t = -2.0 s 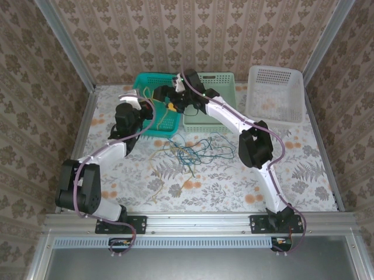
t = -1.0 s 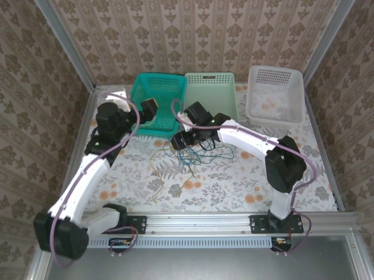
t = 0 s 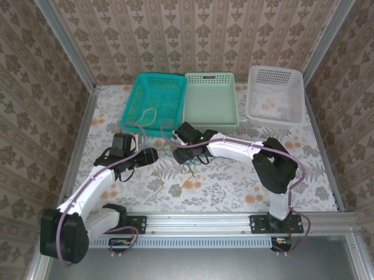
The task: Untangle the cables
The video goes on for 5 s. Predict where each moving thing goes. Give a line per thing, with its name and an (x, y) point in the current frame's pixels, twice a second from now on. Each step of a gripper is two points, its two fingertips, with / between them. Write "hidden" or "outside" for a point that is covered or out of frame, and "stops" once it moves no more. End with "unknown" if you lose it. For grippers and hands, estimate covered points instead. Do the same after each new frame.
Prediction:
yellow cable: (162, 168) (161, 157) (161, 146) (158, 134) (149, 116) (144, 103) (146, 97) (150, 102) (147, 107) stops
robot's left gripper: (142, 159)/(155, 155) (149, 160)/(156, 158) (151, 149)/(151, 149) (143, 131)/(143, 131) (126, 111)/(126, 111) (124, 94)/(124, 94) (125, 83)/(125, 83) (137, 87)/(141, 88) (136, 85)/(154, 91) (148, 125)/(161, 127) (162, 141)/(172, 143)
robot's right gripper: (179, 156)/(191, 148) (180, 158)/(192, 150) (186, 163)/(199, 155) (190, 160)/(203, 153) (192, 160)/(205, 153) (191, 159)/(205, 153) (191, 159)/(205, 153) (191, 159)/(205, 152) (190, 157)/(204, 151) (188, 150)/(202, 145) (195, 152)/(207, 148)

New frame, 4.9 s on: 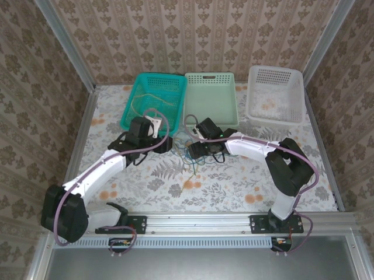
blue cable: (188, 150) (191, 149) (192, 148) (196, 138) (200, 128) (210, 105) (223, 80) (226, 72) (217, 84) (211, 90) (207, 90)
robot's left gripper: (159, 139)/(170, 141) (164, 143)/(175, 145) (163, 143)/(173, 145) (162, 143)/(173, 144) (160, 143)/(172, 145) (161, 141)/(172, 143) (162, 140)/(173, 142) (173, 126)/(184, 131) (173, 127)/(185, 132) (170, 131)/(182, 136) (167, 133)/(180, 137)
robot's right gripper: (193, 152)/(207, 147) (195, 149)/(201, 147) (197, 144)/(198, 144) (197, 122)/(198, 122) (215, 80)/(215, 80) (235, 35)/(235, 35) (251, 10)/(251, 10) (250, 19)/(250, 19) (231, 28)/(231, 28) (220, 21)/(220, 22) (212, 68)/(212, 69)

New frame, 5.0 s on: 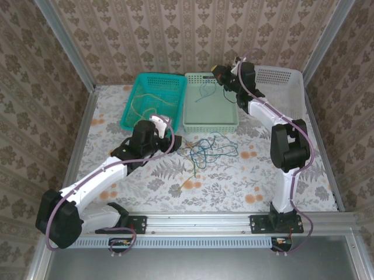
yellow cable: (189, 162) (189, 162) (189, 162) (189, 162) (189, 162) (189, 162) (189, 162) (189, 164) (190, 170) (191, 176) (191, 179)
blue cable: (207, 90) (208, 96) (209, 102) (210, 108) stops
blue cable: (208, 151) (208, 151) (208, 151) (208, 151) (208, 151) (208, 151) (208, 151) (208, 153) (209, 156) (209, 160) (210, 159)
green cable: (217, 149) (217, 149) (217, 149) (217, 149) (217, 149) (217, 149) (217, 149) (216, 149) (216, 146) (215, 144) (213, 138)
robot's left gripper: (167, 133)/(180, 137) (167, 133)/(179, 138) (166, 133)/(179, 138) (167, 135)/(179, 139) (166, 134)/(179, 138) (171, 139)/(183, 144) (172, 138)/(185, 142) (172, 138)/(185, 142) (172, 137)/(184, 141) (174, 140)/(184, 145) (178, 153)/(188, 159)
robot's right gripper: (212, 69)/(212, 69) (207, 89)/(216, 97) (212, 93)/(231, 95) (214, 111)/(234, 105) (206, 151)/(220, 142) (225, 153)/(242, 148) (229, 156)/(241, 153) (234, 148)/(235, 148) (230, 146)/(230, 146) (234, 145)/(234, 145) (231, 134)/(231, 134)

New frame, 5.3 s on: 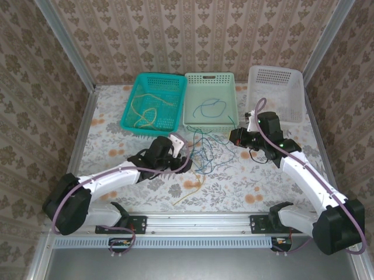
green cable: (212, 134) (211, 133) (214, 134) (215, 132) (216, 132) (215, 129) (214, 124) (212, 121) (209, 120) (212, 124) (214, 128)
green cable: (200, 150) (201, 148) (202, 147) (202, 146) (203, 145) stops
robot's left gripper: (180, 156)/(190, 162) (184, 147)/(194, 152) (184, 141)/(194, 145) (189, 140)/(198, 145) (194, 141)/(197, 143) (199, 141)/(199, 141) (203, 145)/(203, 145) (201, 144)/(201, 144) (199, 143)/(199, 143) stops
robot's right gripper: (229, 135)/(229, 136) (226, 136)/(227, 136) (230, 140)/(230, 140) (231, 137)/(231, 137) (230, 138)/(230, 138) (229, 137)/(229, 137) (223, 134)/(223, 134) (213, 131)/(213, 131) (213, 131)/(213, 131) (224, 137)/(224, 138) (222, 143)/(222, 144)

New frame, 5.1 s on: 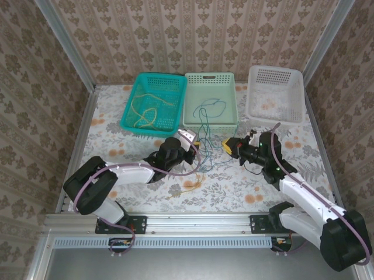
green cable: (214, 129) (215, 125) (215, 121) (217, 117) (226, 112) (250, 104) (274, 97) (262, 106) stops
robot's right gripper: (223, 143)/(223, 143) (218, 149)/(218, 149) (209, 141)/(209, 141) (218, 137)/(218, 137) (232, 125)/(232, 125) (278, 102)/(278, 102) (276, 105)/(277, 107) (275, 92)/(284, 104) (218, 121)/(230, 121) (204, 134)/(214, 132) (207, 129)/(207, 129)

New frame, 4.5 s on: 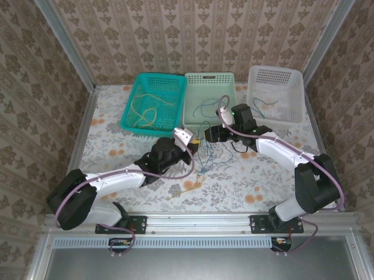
yellow cable: (189, 174) (188, 174) (188, 174) (188, 168) (187, 161) (185, 162) stops
blue cable: (210, 156) (209, 156) (208, 156) (212, 153) (214, 148) (211, 150) (210, 150) (210, 151) (209, 152) stops
green cable: (203, 140) (204, 137) (205, 134) (208, 129) (211, 125) (207, 129) (205, 129) (205, 134) (206, 135) (207, 127) (209, 140)
robot's left gripper: (198, 141)/(198, 141) (195, 143)/(195, 143) (190, 140)/(190, 140) (185, 142)/(190, 146) (178, 147)/(185, 151) (186, 145)/(193, 148) (188, 141)/(194, 145) (190, 141)/(194, 143) (192, 140)/(193, 140) (195, 138)/(195, 138) (193, 147)/(193, 147)
robot's right gripper: (205, 134)/(214, 132) (207, 129)/(207, 129) (219, 126)/(219, 126) (225, 116)/(225, 116) (220, 115)/(220, 115) (218, 126)/(218, 127) (214, 123)/(215, 123) (214, 129)/(214, 129) (220, 131)/(222, 132) (217, 135)/(230, 135) (224, 140)/(239, 139)

